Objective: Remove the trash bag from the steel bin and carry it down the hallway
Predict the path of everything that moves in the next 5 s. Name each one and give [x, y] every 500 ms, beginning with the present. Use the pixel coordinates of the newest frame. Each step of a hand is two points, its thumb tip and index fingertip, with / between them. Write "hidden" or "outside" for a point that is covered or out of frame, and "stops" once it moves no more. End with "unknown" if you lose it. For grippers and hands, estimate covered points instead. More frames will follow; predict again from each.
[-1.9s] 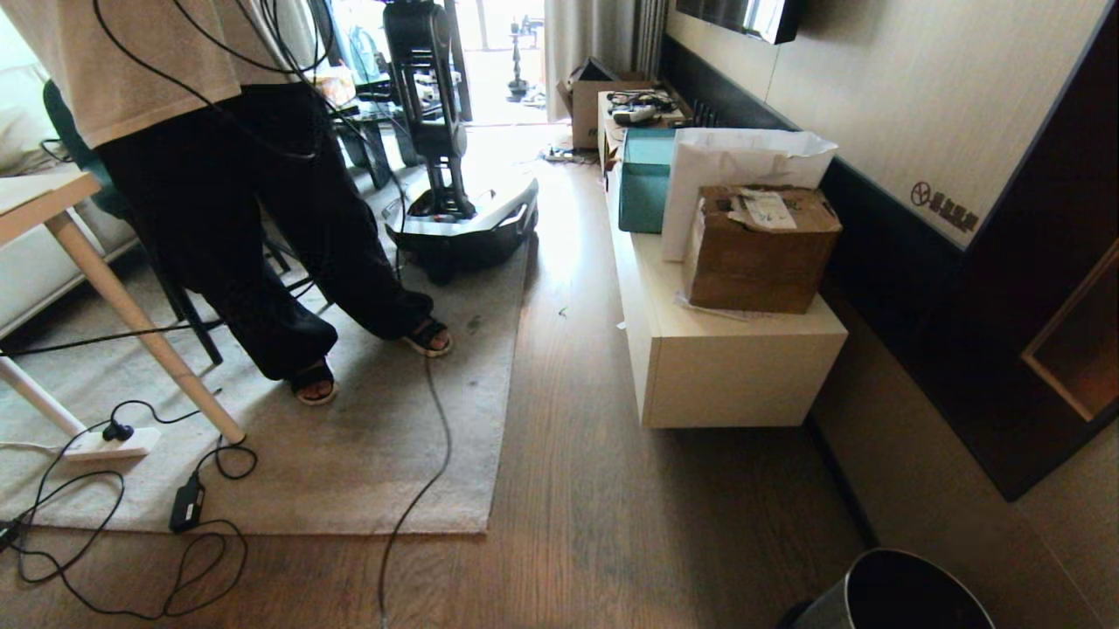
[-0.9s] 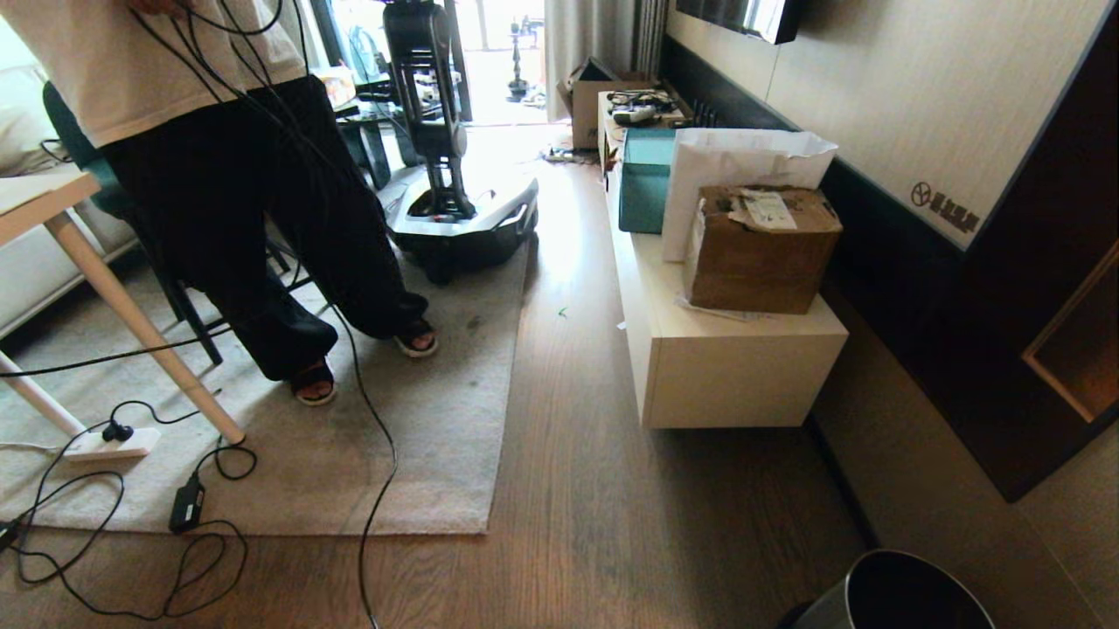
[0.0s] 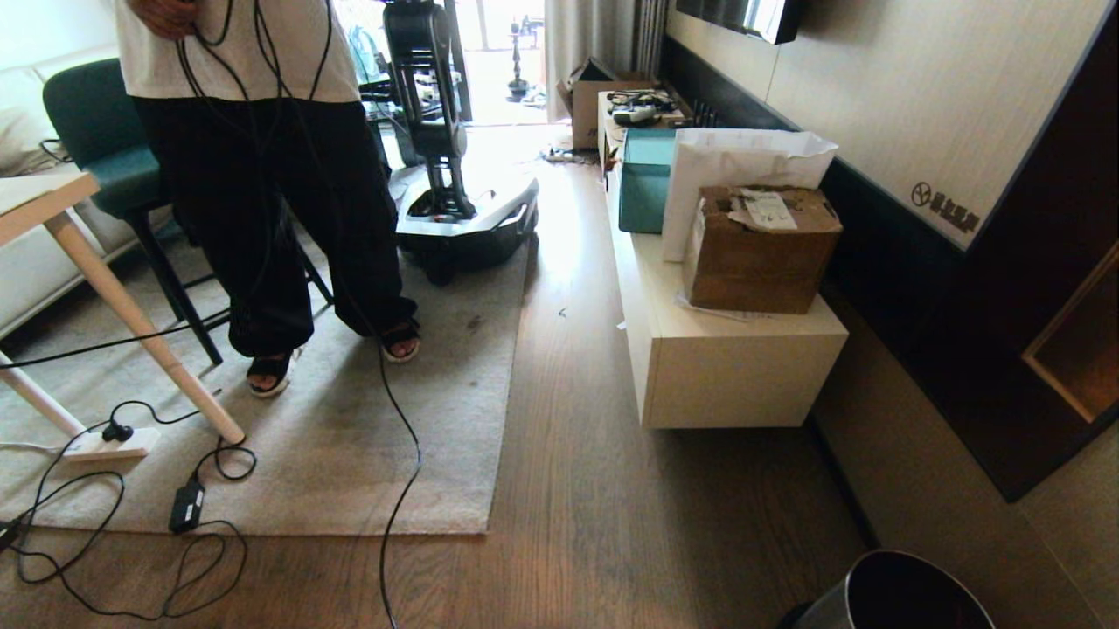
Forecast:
dark bin with thick black rim: hidden hidden hidden hidden hidden [885, 604] [776, 574] [673, 555] [576, 550] [516, 553] [500, 556]
long black cable: [360, 314] [290, 314] [231, 318] [205, 330] [125, 474] [44, 613] hidden hidden hidden hidden hidden
hand on the left: [189, 2]/[194, 16] [93, 18]/[100, 38] [26, 33]/[36, 53] outside outside outside outside outside outside outside outside

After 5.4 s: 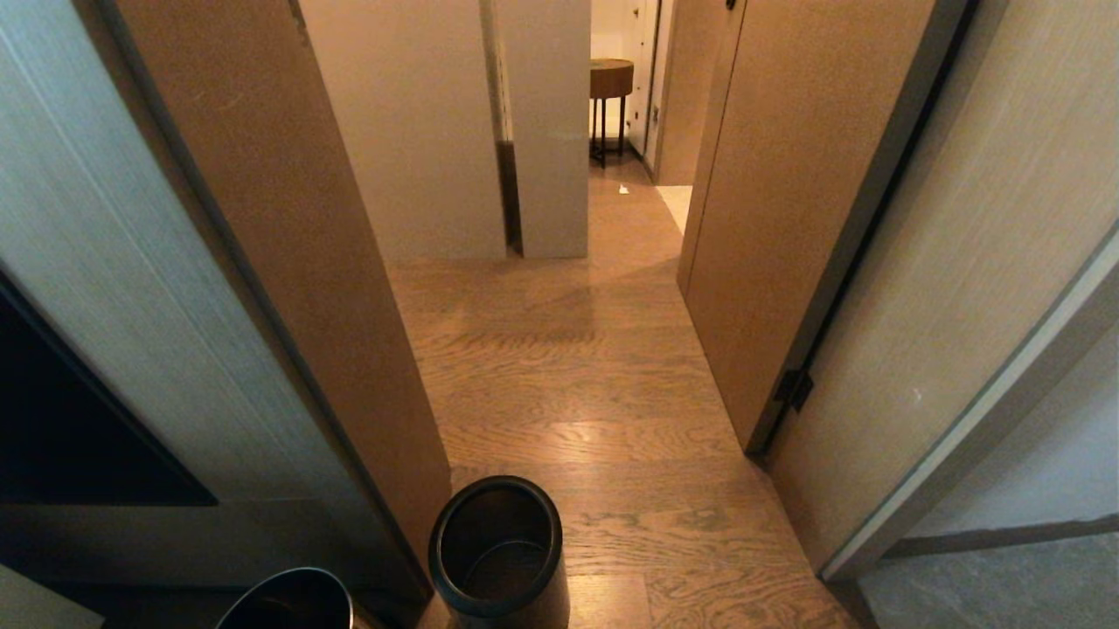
dark bin with thick black rim: [500, 556] [500, 556] [503, 543] [506, 519] [509, 491] [511, 469] [531, 461] [565, 461] [614, 460] [648, 459] [675, 458]

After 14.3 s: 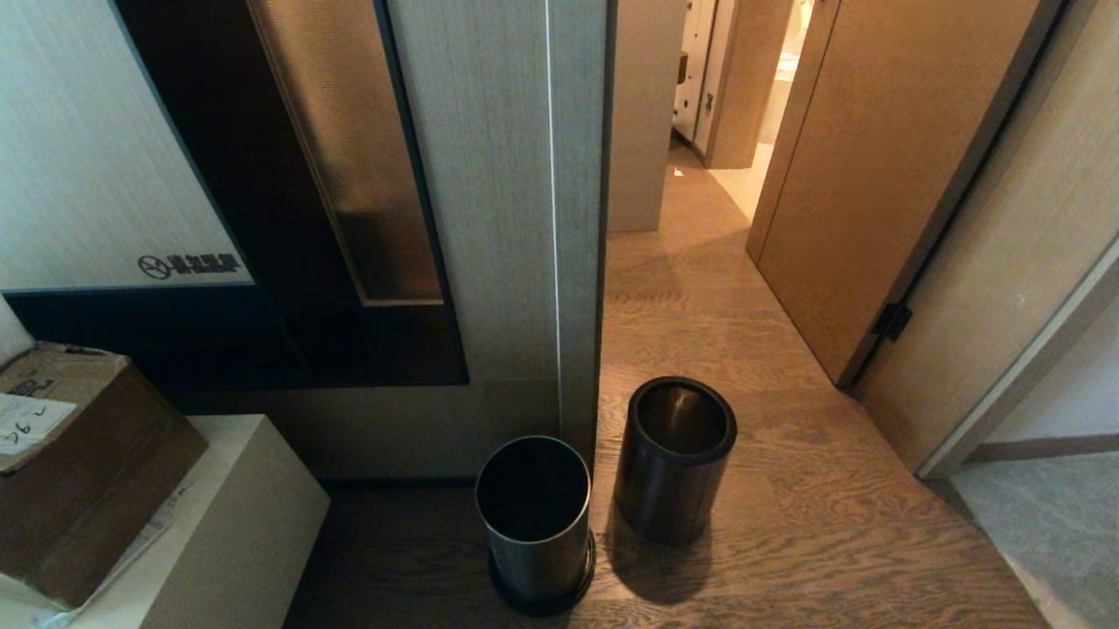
clear plastic trash bag: hidden hidden hidden hidden hidden hidden hidden hidden hidden [782, 260] [544, 464]
hand on the right: outside outside outside outside outside outside outside outside outside [896, 78]/[886, 94] [577, 364]/[568, 381]

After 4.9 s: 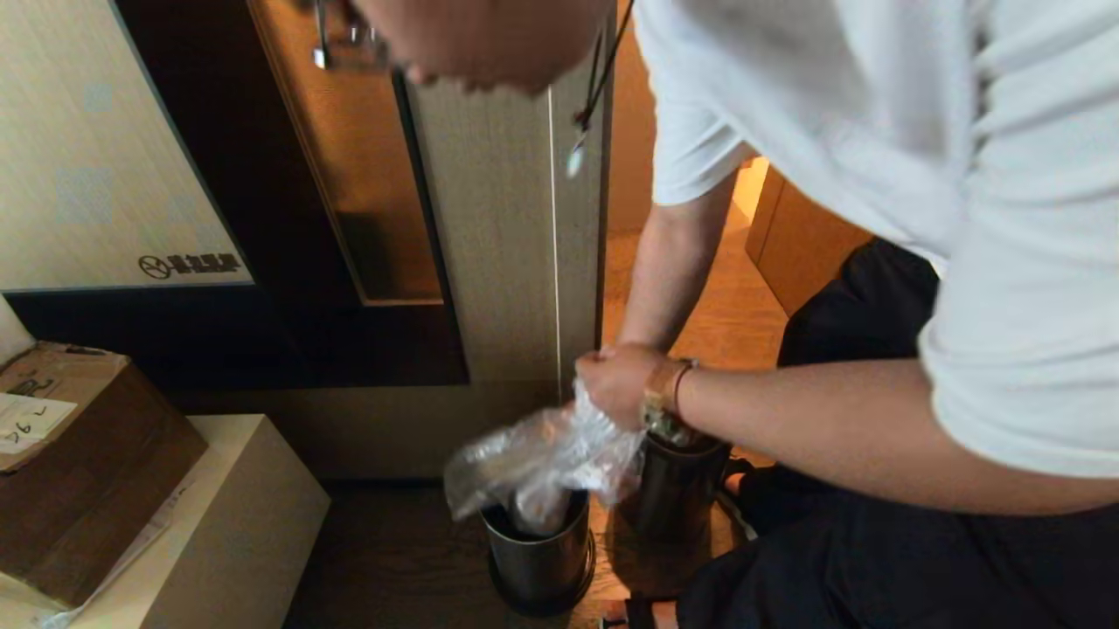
clear plastic trash bag: [547, 461] [519, 480] [491, 499] [477, 517] [516, 536] [515, 546] [521, 528] [536, 544] [534, 542] [536, 535] [543, 533]
hand on the left: [589, 400]/[594, 418] outside outside outside outside outside outside outside outside [568, 400]/[573, 423] [668, 361]/[675, 380]
hand on the right: [587, 356]/[579, 374] [510, 414]/[499, 431] [433, 471]/[420, 489] [387, 527]/[372, 547] [468, 577]/[451, 607] [557, 558]/[546, 594] [519, 547]/[523, 594] outside [530, 559]/[551, 594] [558, 534]/[552, 593] [856, 446]/[850, 487]

